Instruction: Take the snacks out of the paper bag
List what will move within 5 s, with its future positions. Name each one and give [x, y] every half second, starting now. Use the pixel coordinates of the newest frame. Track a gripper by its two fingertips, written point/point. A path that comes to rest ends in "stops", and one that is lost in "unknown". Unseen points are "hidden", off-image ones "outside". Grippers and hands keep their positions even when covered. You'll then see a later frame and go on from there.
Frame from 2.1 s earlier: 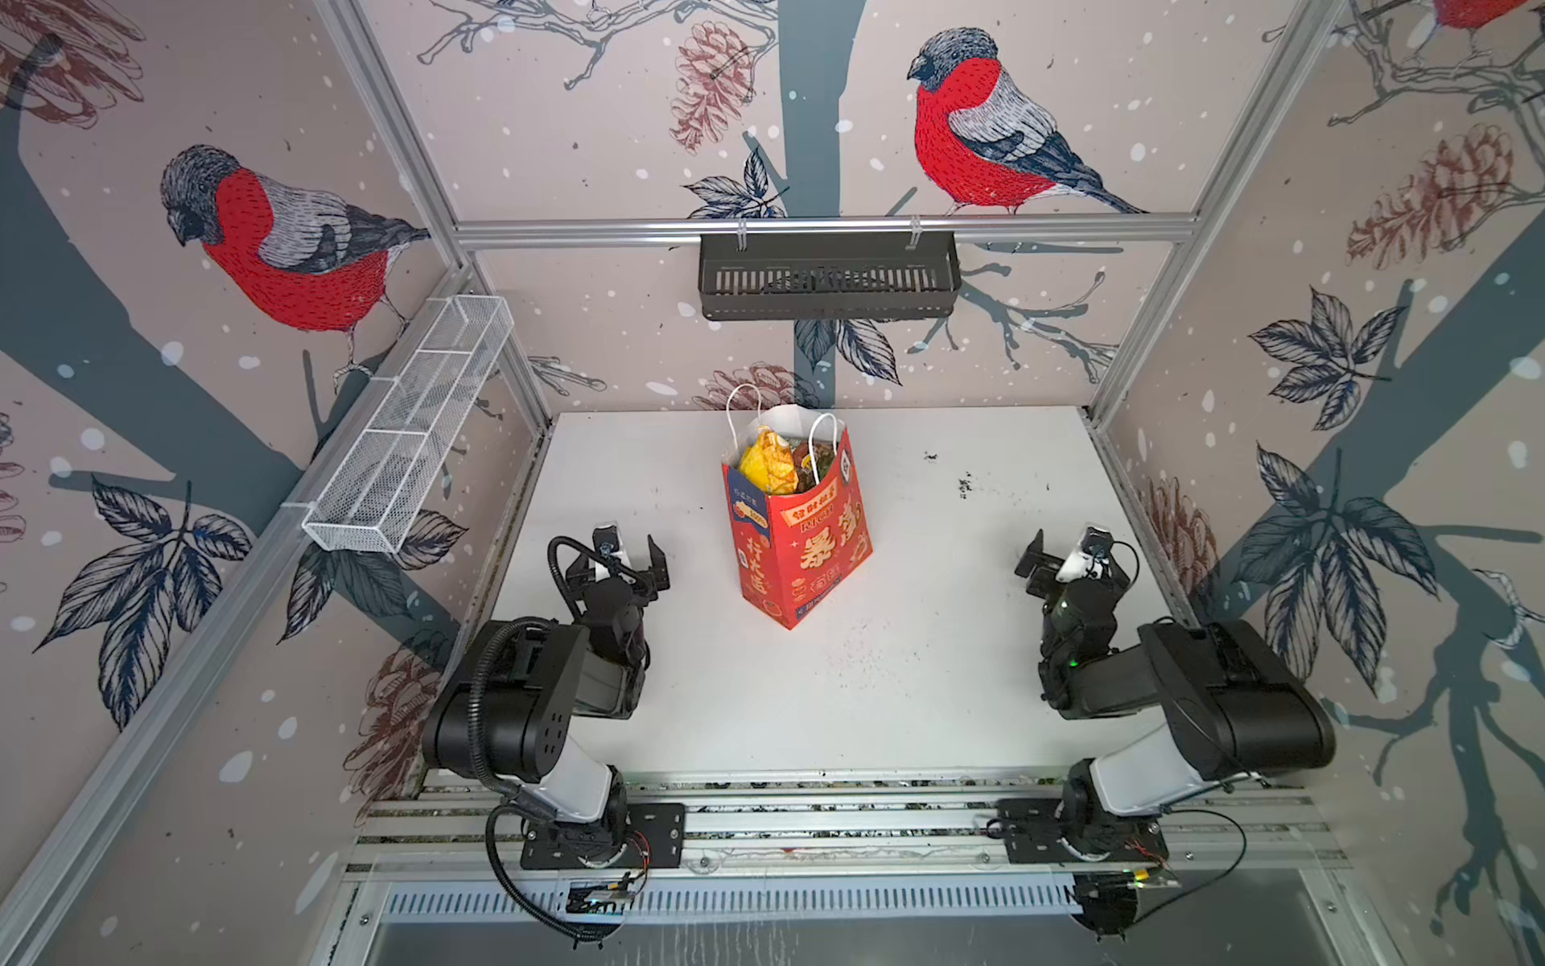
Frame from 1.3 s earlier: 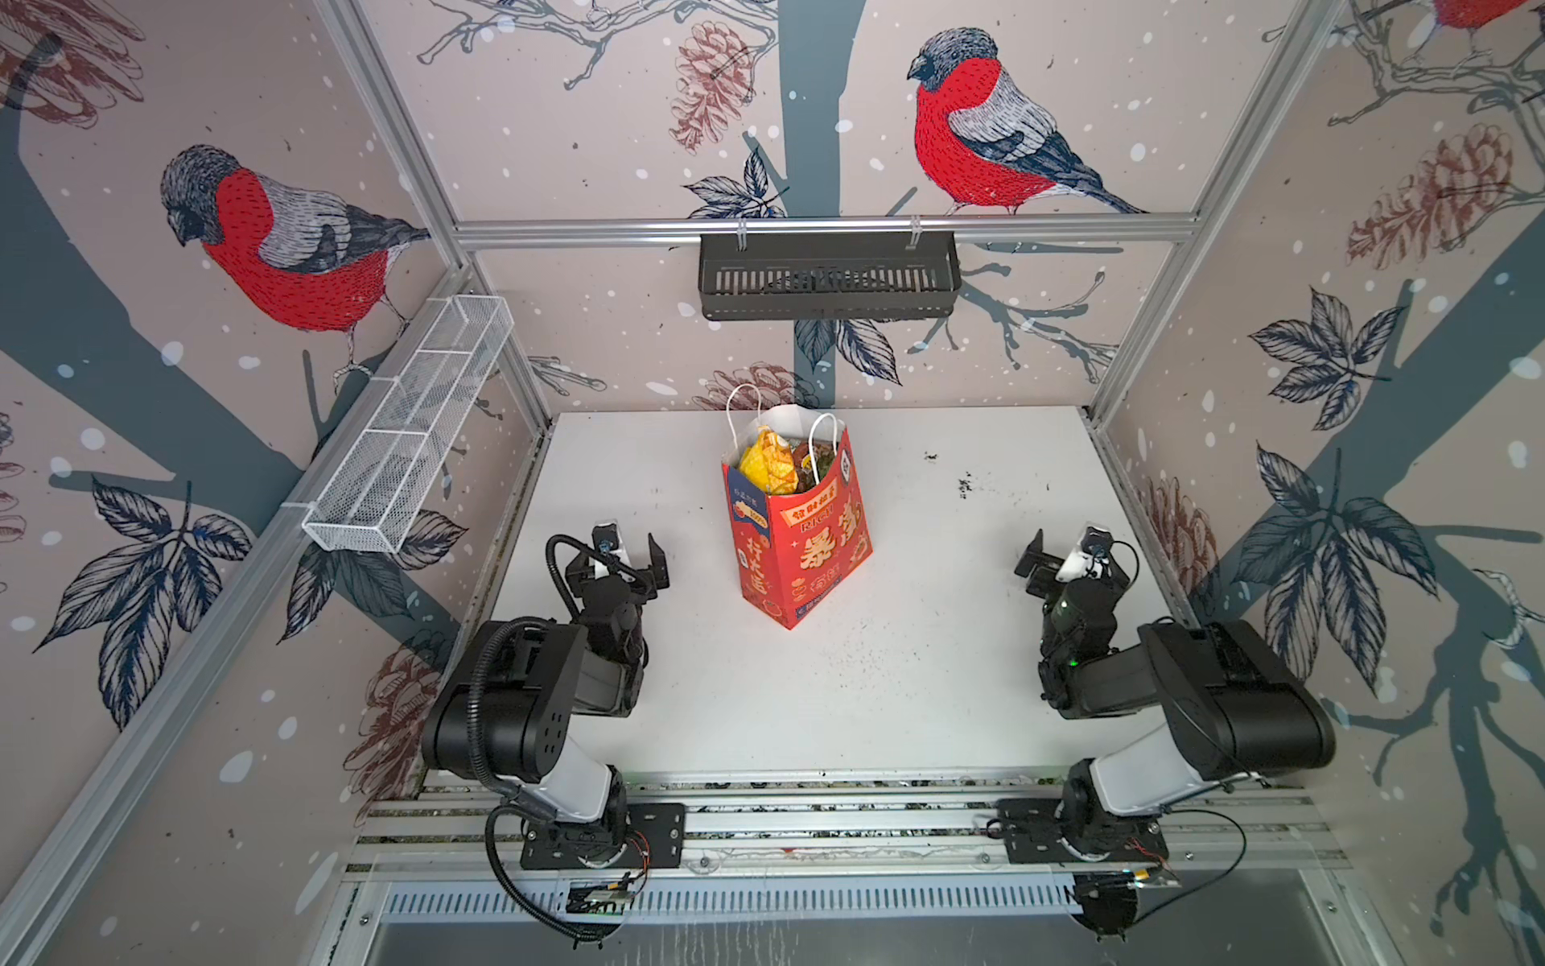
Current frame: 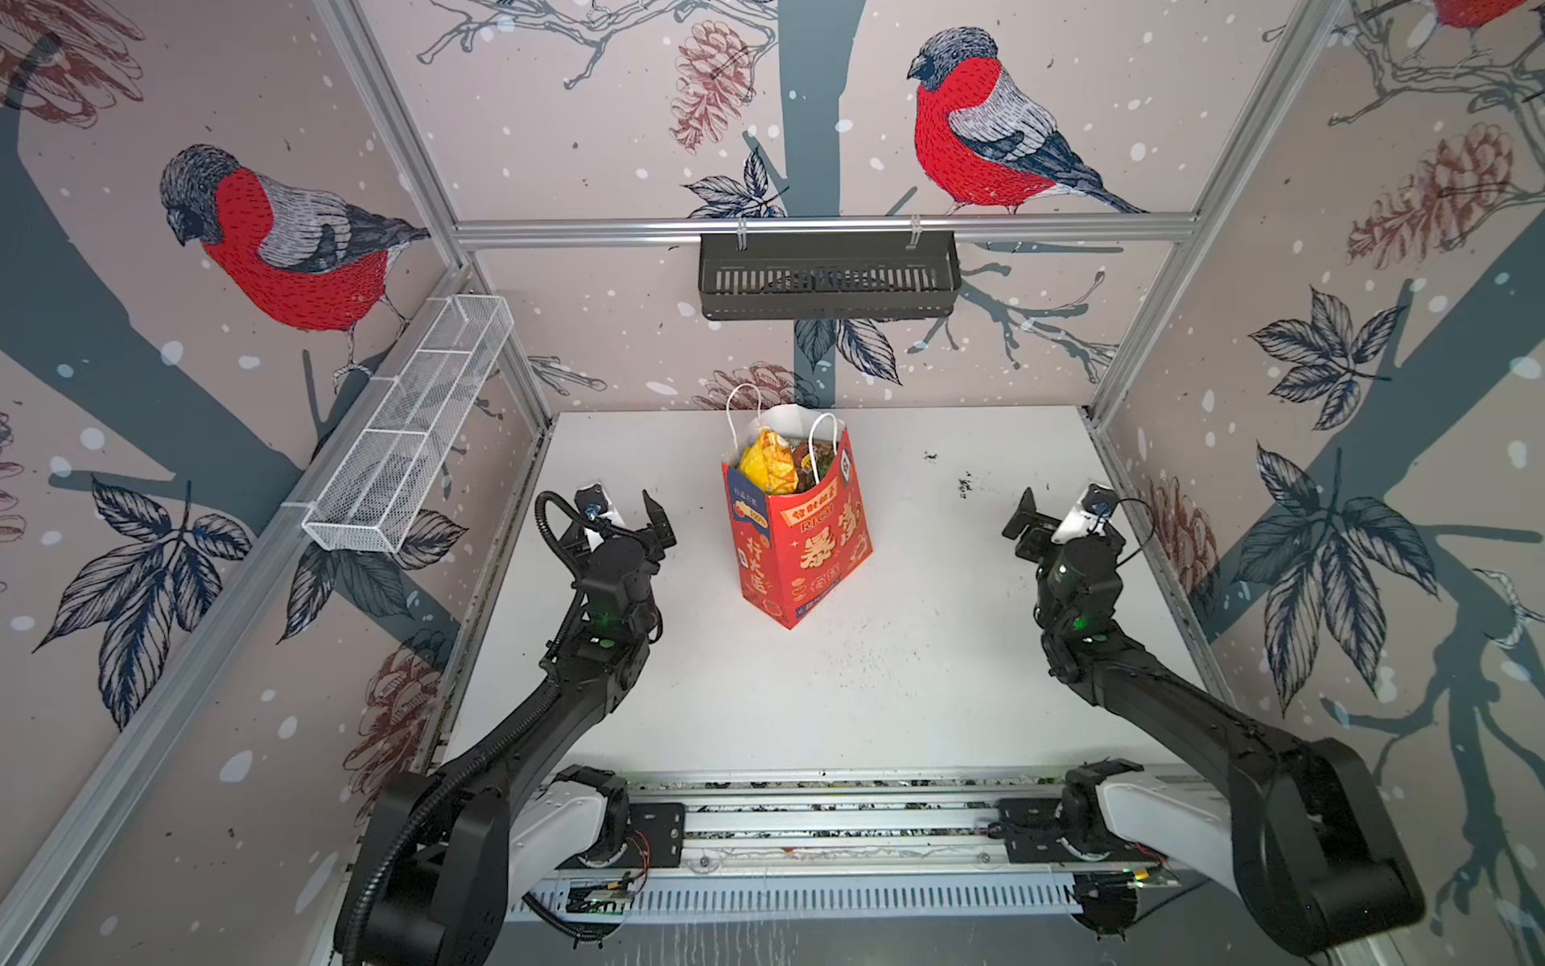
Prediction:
yellow snack packet: [770, 466] [770, 466] [770, 466] [771, 467] [775, 471] [783, 488] [787, 498] [790, 502] [793, 502] [794, 502] [807, 503]
robot's left gripper: [580, 516]/[643, 494] [614, 482]/[675, 461] [648, 452]/[704, 437] [679, 440]/[732, 430] [692, 464]/[747, 457] [712, 489]/[759, 486] [736, 511]/[776, 511] stops
robot's right gripper: [1027, 492]/[1091, 513] [983, 527]/[1036, 540] [967, 556]/[1021, 564] [969, 563]/[1023, 573] [926, 512]/[975, 516] [846, 489]/[895, 489] [870, 490]/[920, 498] [873, 451]/[918, 463] [845, 455]/[885, 459] [844, 442]/[864, 440] [857, 440]/[858, 439]

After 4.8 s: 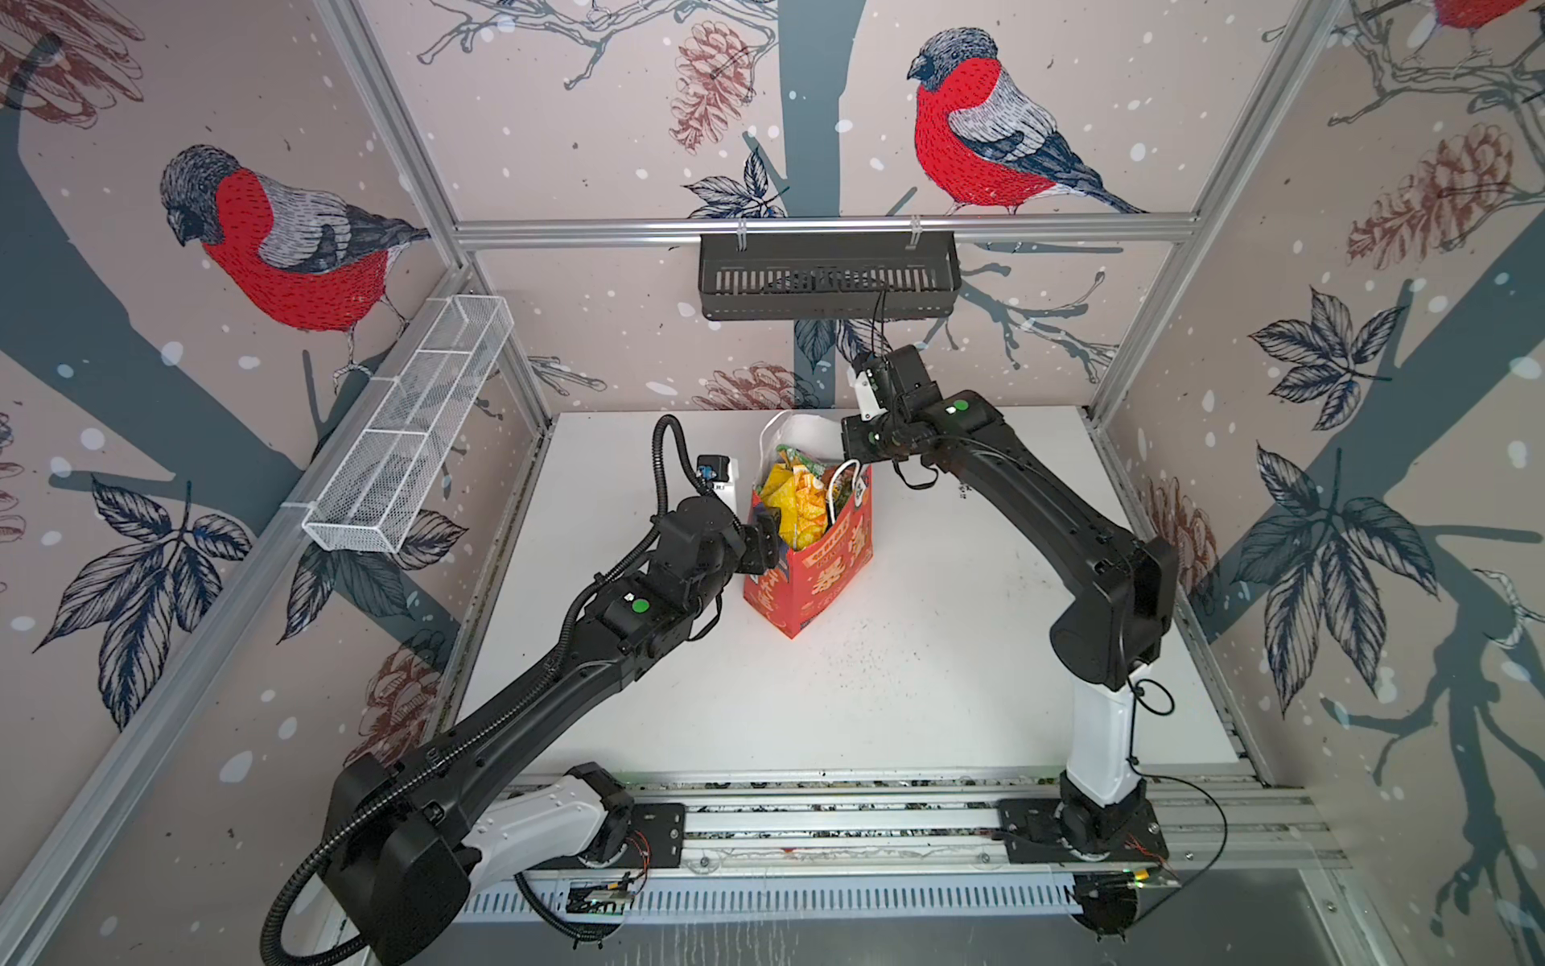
red paper bag: [809, 522] [846, 511] [869, 504] [869, 503] [869, 505] stops
yellow snack packet: [794, 502] [826, 504] [842, 512] [836, 530] [830, 525] [830, 528] [830, 531] [830, 534] [830, 534] [829, 532] [815, 520]
green and orange snack packet: [814, 478] [848, 475] [865, 476] [859, 487] [859, 483] [859, 486] [859, 488] stops
robot's left gripper: [732, 511]/[779, 514] [725, 502]/[788, 508] [741, 496]/[801, 505] [785, 493]/[842, 507] [779, 504]/[837, 513] [789, 503]/[835, 507] [793, 507]/[833, 511] [806, 507]/[827, 509] [815, 507]/[821, 508] [814, 504]/[816, 504] [795, 488]/[797, 488]
robot's right gripper: [849, 441]/[850, 441] [891, 428]/[892, 428] [908, 432]/[909, 431] [898, 414]/[900, 414] [905, 422]/[907, 421] [908, 427]/[910, 427] stops

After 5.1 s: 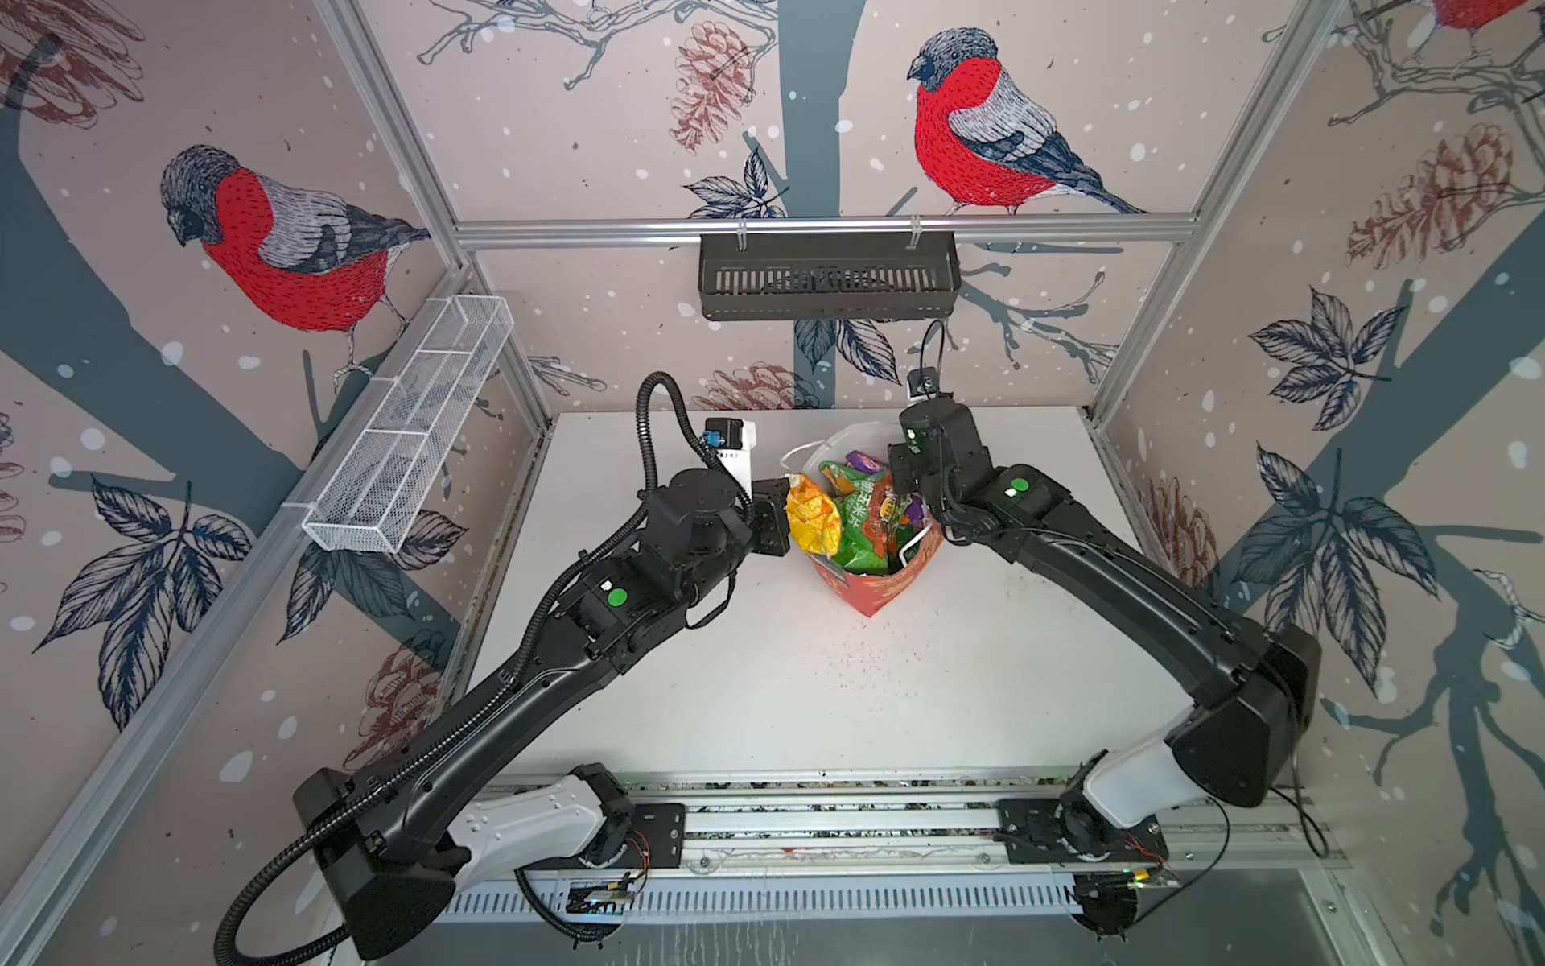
red paper bag: [872, 517] [879, 516] [890, 515] [896, 514] [901, 518] [904, 526] stops
yellow snack packet: [811, 517] [787, 496] [773, 486] [734, 477] [686, 494] [657, 532] [653, 558] [642, 592] [638, 599] hidden [633, 594]
green and orange snack packet: [864, 502] [878, 502] [893, 500] [903, 500] [909, 505] [909, 512] stops
robot's left gripper: [785, 482]/[788, 482] [760, 460]/[762, 461] [740, 458]/[742, 458] [716, 449]/[718, 449] [664, 452]/[666, 451] [630, 504]/[632, 504] [628, 514]/[654, 507] [620, 508]/[677, 497] [681, 497]/[738, 501] [792, 518]/[847, 539] [864, 511]/[912, 528]
robot's right gripper: [917, 437]/[918, 436] [939, 438]/[940, 438] [957, 442]/[959, 442] [963, 445]/[965, 445] [969, 453]/[971, 453] [969, 461]/[971, 461] stops

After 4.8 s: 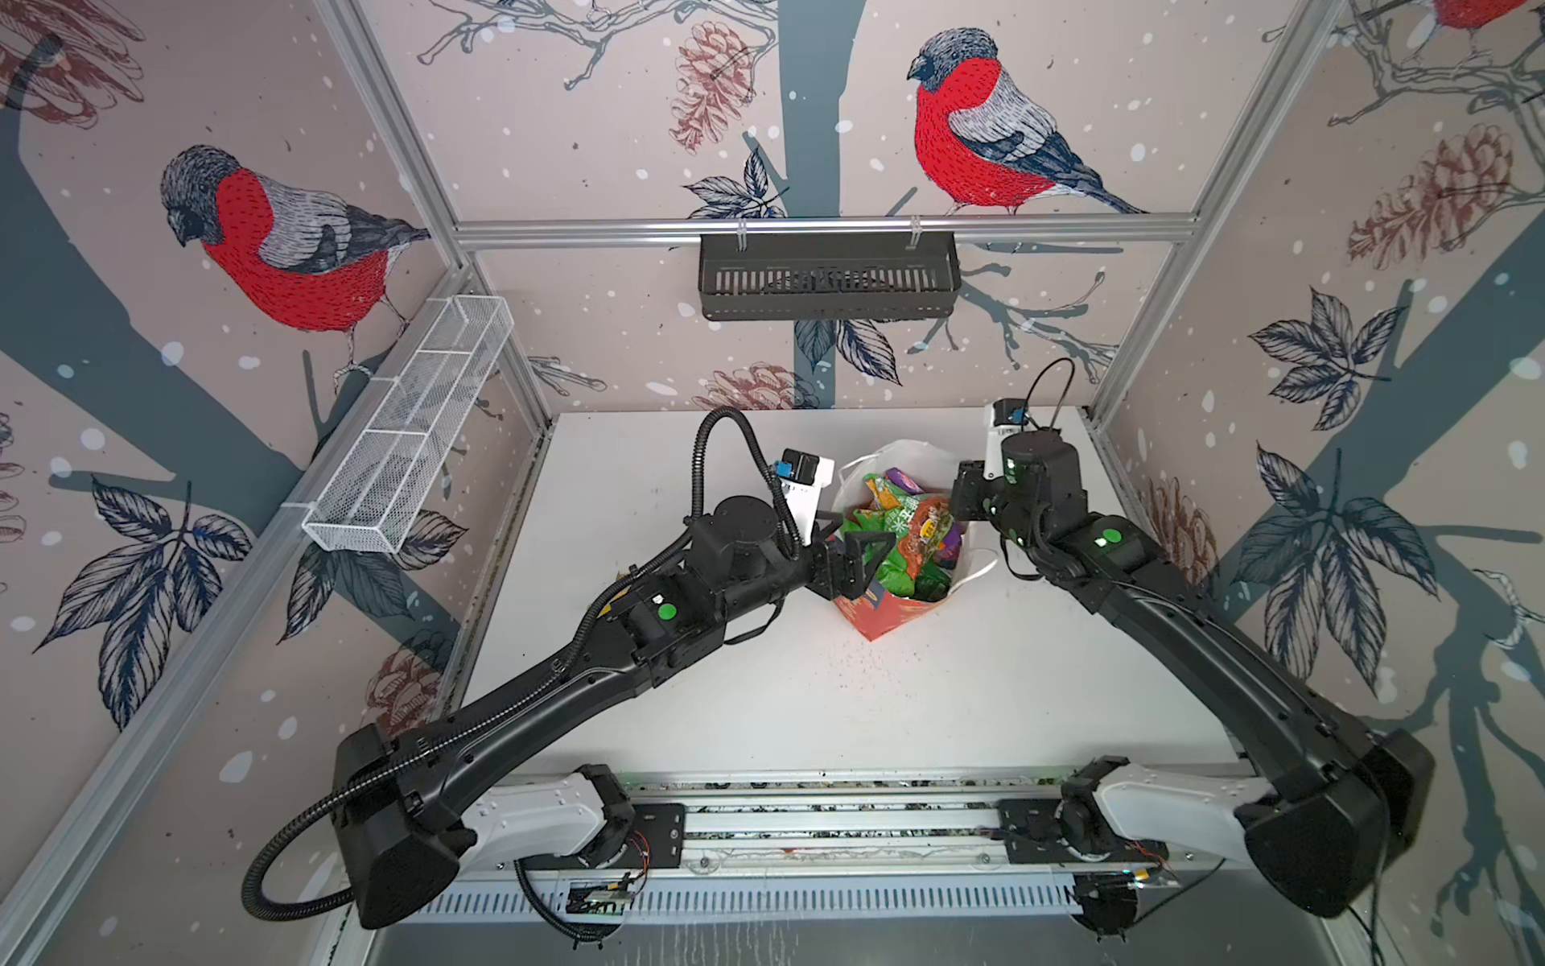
robot's left gripper: [843, 517]/[893, 537] [878, 506]/[925, 522] [881, 505]/[928, 518] [872, 511]/[912, 521] [876, 514]/[909, 523] [886, 517]/[899, 520] [891, 518]/[894, 519] [883, 520]/[885, 520] [881, 515]/[883, 515] [875, 509]/[877, 510] [864, 503]/[866, 504]

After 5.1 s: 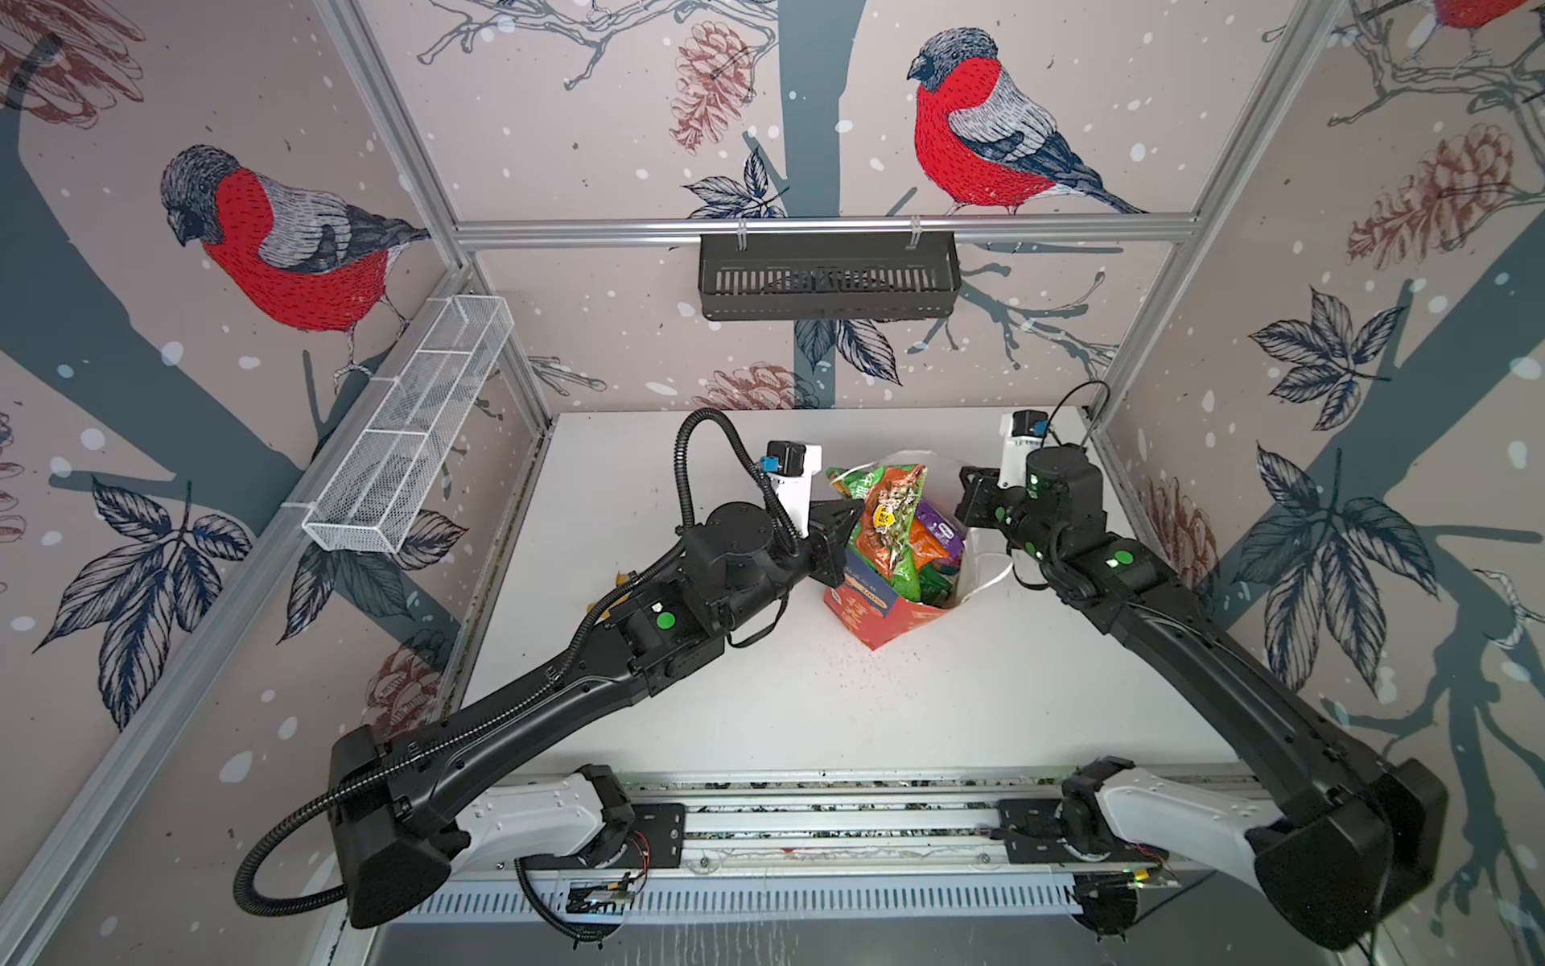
red paper bag: [910, 546] [910, 546] [910, 546] [910, 546] [910, 546] [912, 543] [917, 535] [921, 527] [935, 513] [955, 500] [957, 511]
green and orange snack packet: [881, 514] [845, 494] [799, 485] [746, 493] [693, 526] [690, 548] [687, 554] stops
robot's left gripper: [861, 503]/[863, 504] [831, 491]/[833, 492] [782, 487]/[784, 487] [733, 496]/[735, 495] [687, 530]/[689, 530] [686, 549]/[688, 549] [697, 552]/[699, 551] [671, 563]/[712, 555] [674, 567]/[731, 563] [683, 562]/[740, 561] [694, 560]/[751, 563]
robot's right gripper: [963, 471]/[964, 471] [968, 470]/[970, 470] [971, 471]/[972, 471] [972, 472]/[974, 472] [973, 472]/[974, 472] [978, 473]/[980, 473] [993, 463]/[994, 463] [993, 459]/[994, 459] [998, 440]/[999, 440] [984, 407]/[986, 407] [924, 468]/[925, 468]

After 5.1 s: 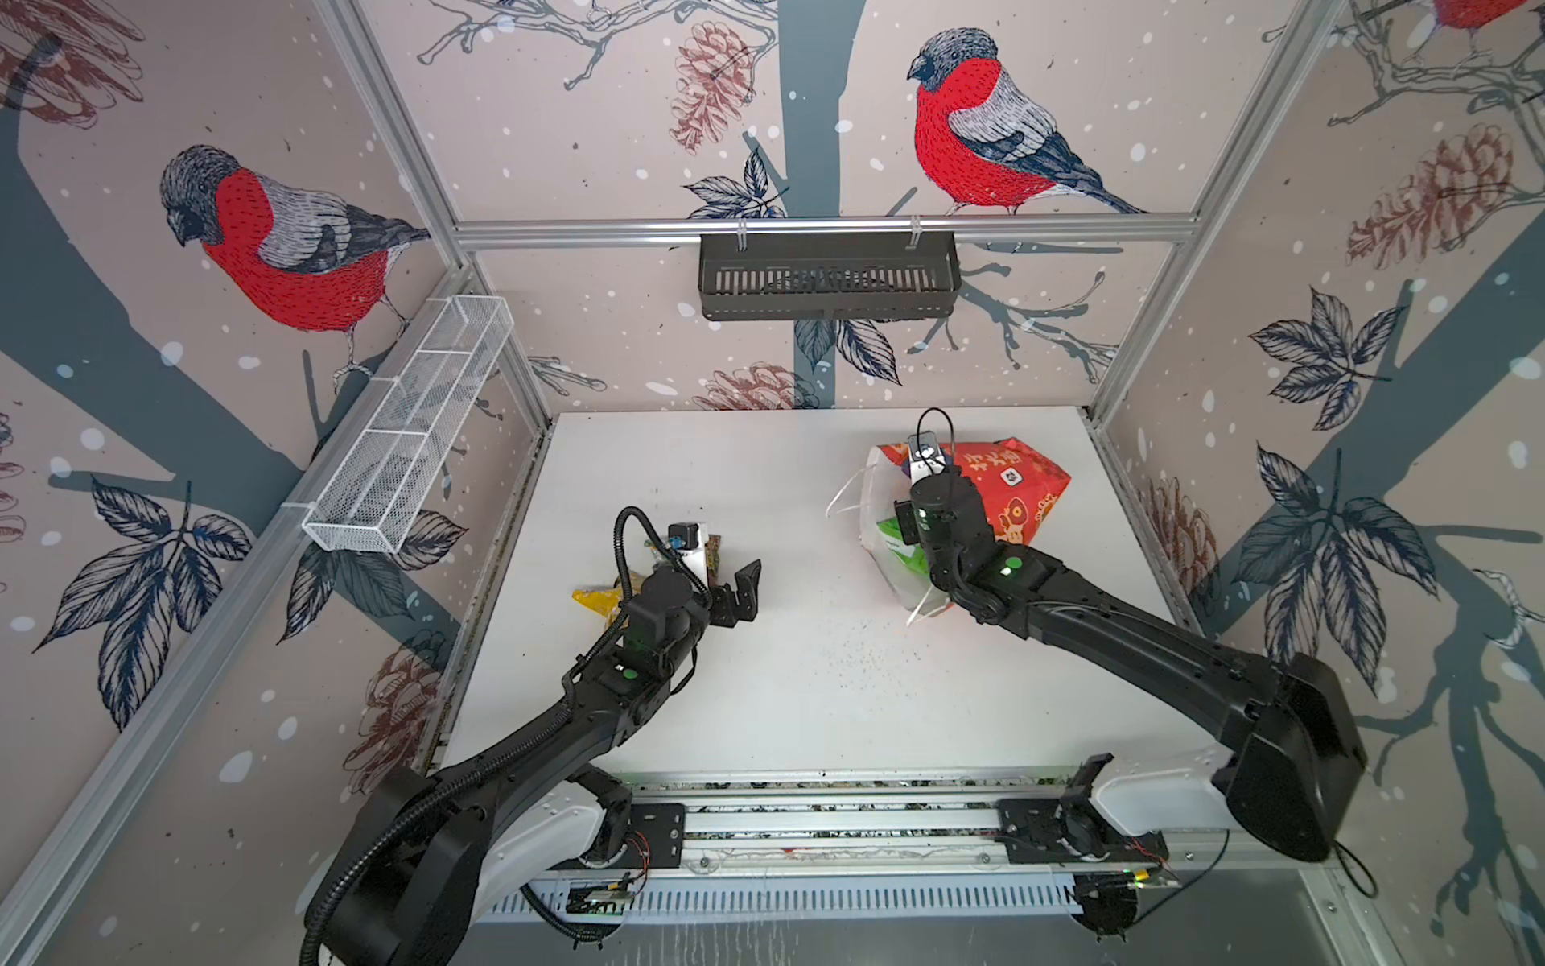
robot's left gripper: [703, 558]/[759, 564] [728, 557]/[779, 570] [767, 569]/[812, 590] [825, 585]/[863, 611] [863, 574]/[894, 590] [882, 558]/[915, 578] [894, 550]/[929, 569] [896, 550]/[934, 563] [907, 544]/[944, 554] [915, 548]/[946, 553] [925, 543]/[947, 545]
robot's right gripper: [927, 476]/[929, 476] [909, 510]/[911, 510] [912, 528]/[913, 528] [912, 528]/[913, 528] [915, 528]/[916, 528] [921, 531]/[922, 531] stops

